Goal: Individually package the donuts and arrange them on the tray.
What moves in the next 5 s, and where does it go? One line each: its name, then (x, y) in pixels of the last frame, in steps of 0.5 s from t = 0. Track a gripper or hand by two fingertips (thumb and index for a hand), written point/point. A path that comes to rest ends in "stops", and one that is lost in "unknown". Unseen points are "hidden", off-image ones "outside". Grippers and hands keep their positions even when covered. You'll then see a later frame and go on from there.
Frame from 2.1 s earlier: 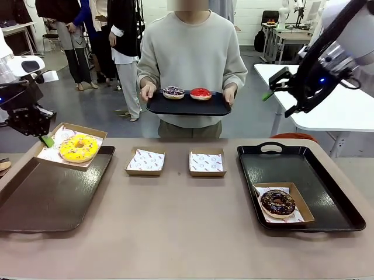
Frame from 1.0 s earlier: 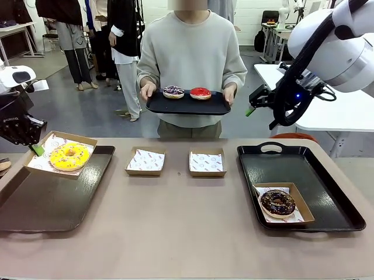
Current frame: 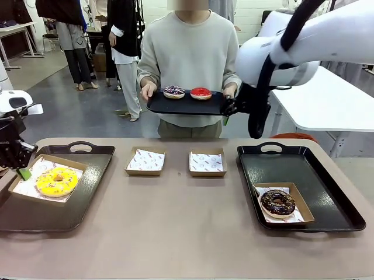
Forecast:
yellow frosted donut: (57, 181) (54, 192) (57, 193) (61, 195) (65, 196) (66, 198) (67, 200) stops
paper-lined cardboard box: (49, 180) (45, 191) (48, 192) (53, 194) (57, 195) (58, 197) (59, 198) (59, 199) stops
robot's left gripper: (27, 178)/(26, 178) (24, 189)/(23, 189) (27, 191)/(27, 191) (33, 193)/(33, 193) (37, 194)/(37, 194) (38, 195)/(37, 195) (38, 197)/(38, 197) (41, 197)/(36, 198) (45, 197)/(33, 198) (50, 195)/(25, 196) (51, 192)/(22, 194)
robot's right gripper: (249, 129)/(224, 125) (234, 141)/(210, 138) (237, 152)/(213, 149) (236, 160)/(212, 156) (236, 162)/(212, 158) (237, 162)/(214, 159) (237, 163)/(214, 161) (234, 164)/(217, 162) (230, 165)/(220, 164) (225, 165)/(224, 165) (225, 163)/(224, 163)

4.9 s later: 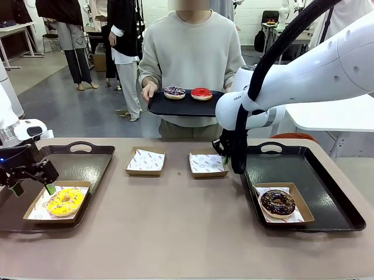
red glazed donut: (202, 94) (202, 93) (201, 93) (200, 93) (198, 94) (198, 95) (198, 86) (203, 101) (210, 123) (210, 124) (223, 125)
paper-lined cardboard box: (208, 163) (210, 140) (212, 125) (214, 122) (214, 122) (214, 122) (214, 122) (214, 122) (214, 123) (214, 123) (227, 124)
dark donut with white sprinkles: (175, 93) (175, 92) (174, 92) (173, 92) (172, 94) (171, 95) (171, 96) (170, 97) (169, 97) (166, 99) (161, 99)
small black serving tray: (189, 103) (189, 103) (189, 102) (188, 102) (186, 103) (185, 105) (186, 105) (186, 106) (186, 107) (181, 108) (176, 108)
hand on the left: (150, 96)/(147, 101) (151, 96)/(147, 101) (151, 95)/(147, 101) (157, 85)/(149, 94) (190, 89)/(197, 86) (192, 95)/(208, 95) (189, 89)/(207, 84) (191, 103)/(211, 97) (194, 123)/(215, 119) (141, 106)/(136, 114) (137, 107)/(133, 111)
hand on the right: (228, 100)/(231, 106) (228, 100)/(231, 105) (228, 100)/(231, 105) (227, 100)/(230, 104) (226, 100)/(229, 105) (226, 101)/(229, 105) (226, 101)/(228, 106) (225, 101)/(228, 106) (225, 101)/(228, 106) (220, 103)/(223, 107) (215, 105)/(219, 109)
robot's left gripper: (51, 193)/(22, 195) (47, 172)/(26, 181) outside outside outside outside outside outside outside outside outside
robot's right gripper: (225, 164)/(224, 164) (227, 144)/(227, 144) (233, 122)/(233, 122) (233, 121)/(233, 121) (233, 121)/(232, 121) (233, 121)/(232, 121) (233, 121)/(232, 121) (233, 121)/(232, 121) (233, 121)/(232, 121) (233, 121)/(232, 121) (248, 121)/(248, 121)

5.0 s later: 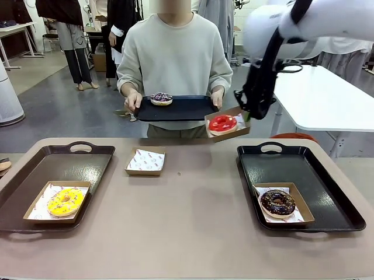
red glazed donut: (223, 125) (264, 127) (265, 138) (265, 141) (265, 140) (265, 140) (265, 140) (264, 142) (263, 148) (262, 154) (261, 159)
paper-lined cardboard box: (227, 124) (270, 127) (271, 137) (271, 141) (271, 139) (271, 139) (271, 139) (271, 142) (270, 147) (268, 154) (266, 158)
dark donut with white sprinkles: (161, 99) (162, 97) (171, 96) (177, 94) stops
small black serving tray: (176, 108) (178, 107) (185, 105) (192, 104) stops
hand on the left: (137, 107)/(133, 111) (138, 105)/(134, 110) (146, 102)/(143, 107) (153, 100)/(149, 105) stops
hand on the right: (215, 105)/(219, 109) (217, 104)/(220, 108) (225, 102)/(228, 107) (230, 103)/(234, 108) stops
robot's left gripper: outside (48, 91)/(32, 111) (98, 113)/(75, 122) (120, 139)/(96, 141) (144, 144)/(120, 143) (143, 151)/(120, 148) (144, 149)/(121, 147) (144, 149)/(121, 147) (144, 154)/(121, 151) (145, 160)/(122, 158) (145, 162)/(122, 161)
robot's right gripper: (248, 121)/(248, 121) (290, 124)/(290, 124) (291, 137)/(291, 137) (291, 140)/(290, 140) (291, 139)/(290, 139) (291, 139)/(290, 139) (291, 139)/(290, 139) (291, 139)/(290, 139) (289, 149)/(289, 149) (287, 155)/(286, 155) (284, 158)/(284, 158)

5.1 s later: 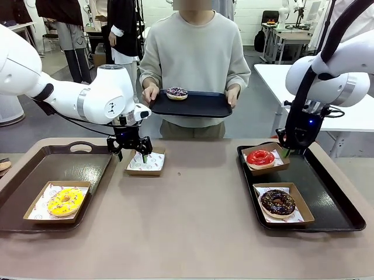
red glazed donut: (261, 159) (264, 162) (264, 164) stops
paper-lined cardboard box: (266, 158) (269, 162) (269, 163) stops
dark donut with white sprinkles: (177, 93) (177, 93) (177, 93) (178, 93) (178, 94) (177, 94) (176, 93) (175, 93) (175, 95) (176, 94) (168, 93)
paper-lined cardboard box: (146, 162) (146, 162) (147, 162) (149, 162) (150, 161) (148, 150) (143, 134) (139, 122) (138, 118) stops
hand on the left: (153, 99)/(149, 104) (153, 99)/(149, 104) (153, 99)/(149, 104) (153, 99)/(149, 103) (153, 99)/(149, 104) (152, 99)/(149, 103) (152, 97)/(147, 103) (157, 96)/(160, 98) (167, 98)/(183, 94) (169, 97)/(185, 94) (159, 95)/(177, 93)
robot's left gripper: (145, 163)/(122, 161) (145, 164)/(123, 162) (139, 166)/(134, 166) (136, 166)/(135, 166) (135, 164)/(135, 164) (135, 158)/(134, 158) (124, 132)/(124, 132) (122, 120)/(122, 120) stops
robot's right gripper: (285, 158)/(285, 158) (288, 160)/(288, 160) (296, 163)/(278, 160) (300, 161)/(275, 158) (301, 161)/(276, 158) (297, 157)/(274, 150) (335, 151)/(320, 132) outside outside stops

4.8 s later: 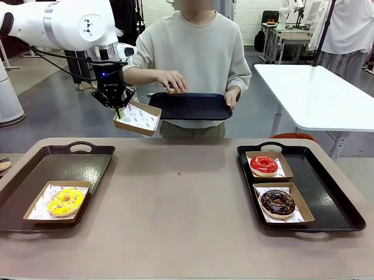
dark donut with white sprinkles: (176, 88) (155, 101) (140, 118) (140, 119) (121, 127) (102, 135) (82, 143) (87, 149) (91, 156) (89, 158) (85, 159)
paper-lined cardboard box: (138, 118) (138, 119) (138, 120) (138, 120) (118, 127) (98, 134) (78, 141) (83, 148) (87, 154) (85, 156) (81, 157)
small black serving tray: (190, 106) (192, 107) (192, 108) (189, 108) (186, 108) (183, 108) (179, 108) (205, 102) (231, 95) (252, 92) (272, 90)
hand on the left: (169, 91)/(186, 88) (144, 100)/(164, 101) (126, 118)/(146, 126) (140, 96)/(155, 96) (140, 99)/(149, 100) (139, 101)/(142, 104) (139, 103)/(136, 108) (172, 100)/(170, 105) (205, 97)/(205, 102) (239, 98)/(237, 103) (274, 100)/(269, 104)
hand on the right: (228, 104)/(232, 109) (228, 106)/(233, 110) (230, 105)/(233, 110) (227, 105)/(231, 109) (224, 105)/(228, 109) (221, 105)/(225, 109) (217, 105)/(222, 110) (228, 95)/(237, 98) (239, 84)/(253, 87) (248, 81)/(261, 82) (255, 79)/(268, 80)
robot's left gripper: (120, 118)/(120, 118) (120, 118)/(120, 118) (120, 118)/(120, 118) (121, 118)/(120, 118) (121, 118)/(120, 118) (87, 119)/(87, 119) (61, 140)/(60, 140) (70, 154)/(70, 154) (71, 154)/(70, 154) (71, 155)/(70, 155) (65, 157)/(65, 157)

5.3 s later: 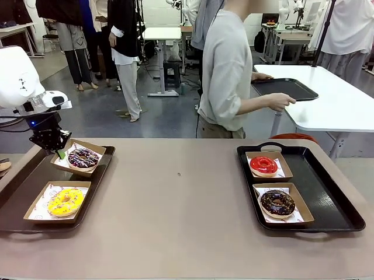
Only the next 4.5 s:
small black serving tray: (284, 89) (299, 97) (311, 103) (314, 106) stops
hand on the left: (295, 101)/(288, 105) (313, 108)/(309, 112) (326, 112)/(324, 118) stops
hand on the right: (260, 78)/(272, 78) (277, 85)/(286, 84) (293, 92)/(298, 90) stops
robot's left gripper: (62, 158)/(62, 158) (65, 160)/(65, 160) (74, 158)/(57, 158) (74, 155)/(56, 155) (78, 150)/(57, 153) (44, 119)/(35, 133) outside outside stops

